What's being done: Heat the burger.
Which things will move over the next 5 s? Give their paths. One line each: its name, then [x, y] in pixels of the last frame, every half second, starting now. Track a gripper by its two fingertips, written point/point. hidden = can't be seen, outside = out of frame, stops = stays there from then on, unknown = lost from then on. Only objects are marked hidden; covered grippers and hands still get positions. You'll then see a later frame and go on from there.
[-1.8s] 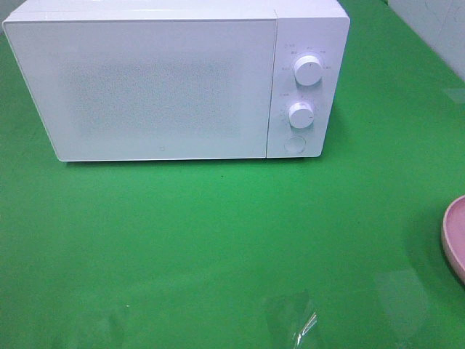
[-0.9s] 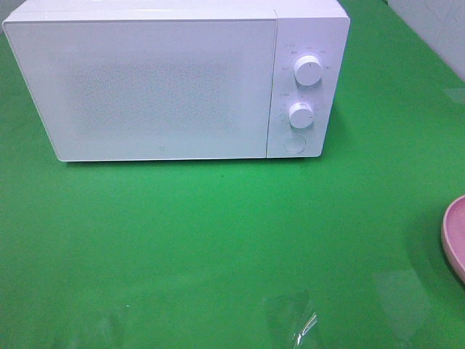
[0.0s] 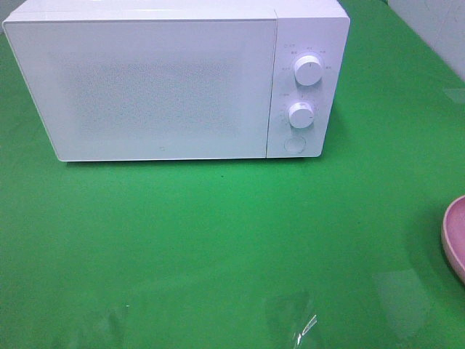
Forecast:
black robot gripper: outside [437, 79]/[452, 71] [396, 105]/[412, 86] [355, 131]/[371, 100] [321, 150]/[337, 112] [312, 139]/[327, 116] [304, 127]/[317, 120] [311, 131]/[317, 128] [313, 149]/[317, 145] [308, 159]/[311, 157] [298, 150]/[301, 148]

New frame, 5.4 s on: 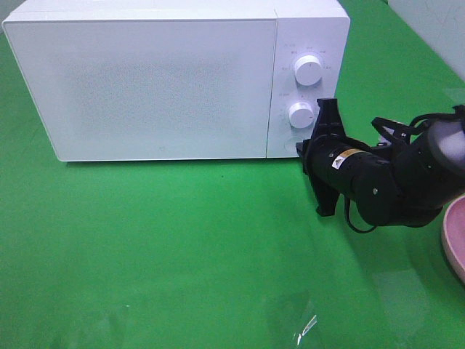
white microwave door: [151, 90] [151, 90] [151, 90] [151, 90] [145, 102] [114, 136] [96, 150] [83, 159] stops
black robot gripper: [297, 147]/[301, 145] [296, 146]/[299, 145] [294, 145]/[298, 144] [292, 144]/[296, 143] [289, 143]/[293, 142] [288, 143]/[292, 142] [288, 143]/[291, 141] [288, 142]/[291, 140] [297, 158]/[301, 155] [320, 195]/[323, 190] [354, 213]/[366, 206]

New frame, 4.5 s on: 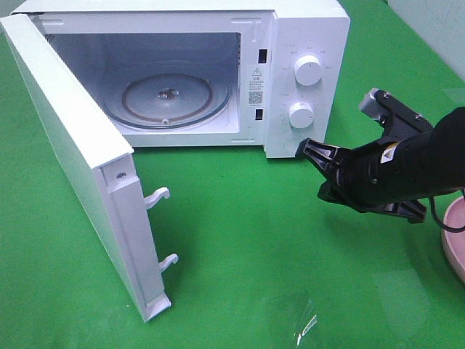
black robot gripper: [320, 195]/[323, 190] [354, 213]/[366, 206] [389, 230]/[409, 221] [417, 246]/[444, 234] [419, 257]/[450, 241] [421, 268]/[455, 249] [424, 276]/[460, 254] [433, 273]/[462, 252] [441, 269]/[463, 250] [449, 266]/[464, 249] [454, 263]/[464, 245]

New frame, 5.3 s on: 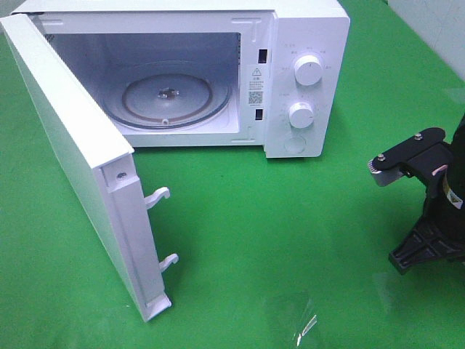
pink plate: hidden [464, 212] [464, 211] [464, 213] [442, 213] [421, 214] [394, 210] [363, 207] [323, 204] [280, 195] [282, 188]
burger with lettuce: hidden hidden [464, 177] [464, 176] [438, 175] [415, 177] [379, 174] [341, 171] [295, 170] [249, 161] [251, 157]
black robot gripper: [458, 256]/[464, 238] [463, 257]/[464, 240] [459, 264]/[464, 246] [448, 269]/[453, 251] [434, 272]/[438, 251] [425, 268]/[430, 244] [409, 260]/[414, 235] [390, 253]/[395, 228] [358, 245]/[364, 220] [333, 234]/[339, 209] [334, 222]/[340, 198]

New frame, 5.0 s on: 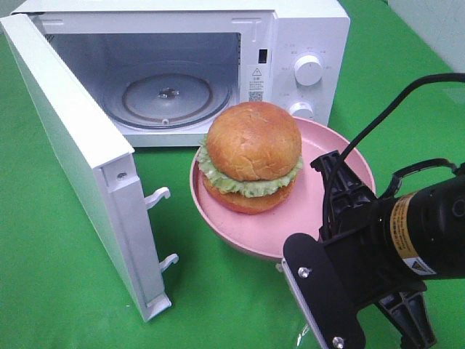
pink plate: [282, 188] [292, 201] [283, 185] [275, 169] [250, 158] [224, 148] [206, 138] [193, 130] [180, 122] [171, 112] [171, 103]
burger with lettuce: [251, 157] [258, 174] [252, 160] [246, 145] [221, 134] [197, 124] [180, 115] [168, 108] [156, 100] [149, 88] [152, 79]
black robot gripper: [334, 222]/[340, 198] [348, 231]/[352, 209] [342, 211]/[346, 190] [336, 190]/[339, 170] [302, 180]/[306, 161] [269, 170]/[273, 151] [246, 162]/[249, 144] [229, 157]/[232, 139] [212, 151]/[215, 133] [198, 138]/[200, 122] [193, 127]/[194, 112]

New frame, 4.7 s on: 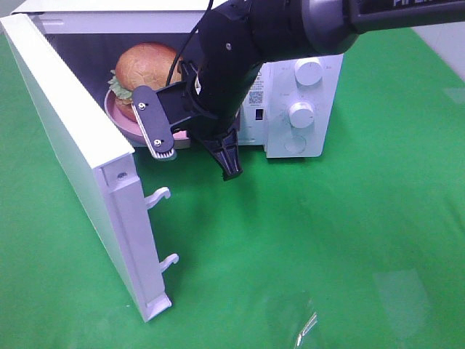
pink plate: [169, 108] [173, 101] [176, 95] [174, 95] [171, 95] stops
burger with lettuce: [148, 83] [154, 77] [158, 71] [156, 72] [154, 73] stops
black robot gripper: [194, 132]/[195, 116] [193, 125]/[194, 109] [191, 118]/[192, 103] [187, 117]/[187, 102] [182, 116]/[183, 102] [181, 123]/[182, 99] [182, 132]/[184, 96] [196, 145]/[199, 104] [216, 162]/[218, 115] [241, 184]/[245, 131] [306, 191]/[297, 141]

